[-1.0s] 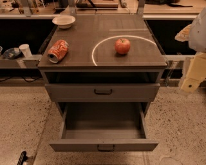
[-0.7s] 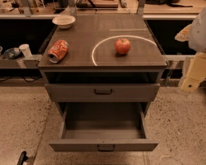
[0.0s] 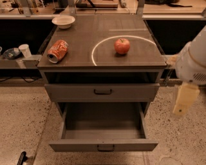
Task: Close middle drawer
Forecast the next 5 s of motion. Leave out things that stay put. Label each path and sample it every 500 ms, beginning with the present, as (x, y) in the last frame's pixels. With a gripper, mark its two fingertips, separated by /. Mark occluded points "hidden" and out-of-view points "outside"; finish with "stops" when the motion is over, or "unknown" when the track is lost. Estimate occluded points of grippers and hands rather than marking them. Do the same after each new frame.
robot gripper: (166, 62)/(176, 116) (158, 88)/(168, 142) (149, 109)/(160, 162) (146, 111)/(157, 161) (138, 113)/(149, 158) (136, 125)/(141, 150) (133, 137)/(134, 143) (127, 144)/(128, 149) (124, 148)/(125, 152) (123, 148)/(124, 154) (122, 148)/(123, 158)

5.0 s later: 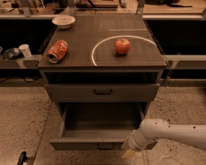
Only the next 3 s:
gray drawer with black handle: (104, 125) (104, 117) (104, 116) (104, 116) (104, 115) (104, 112) (104, 105)
robot gripper: (122, 148)/(123, 158) (124, 133)/(126, 164) (121, 135)/(122, 163) (119, 139)/(120, 148) (120, 135)/(120, 141) (122, 127)/(123, 141) (124, 117)/(126, 149)

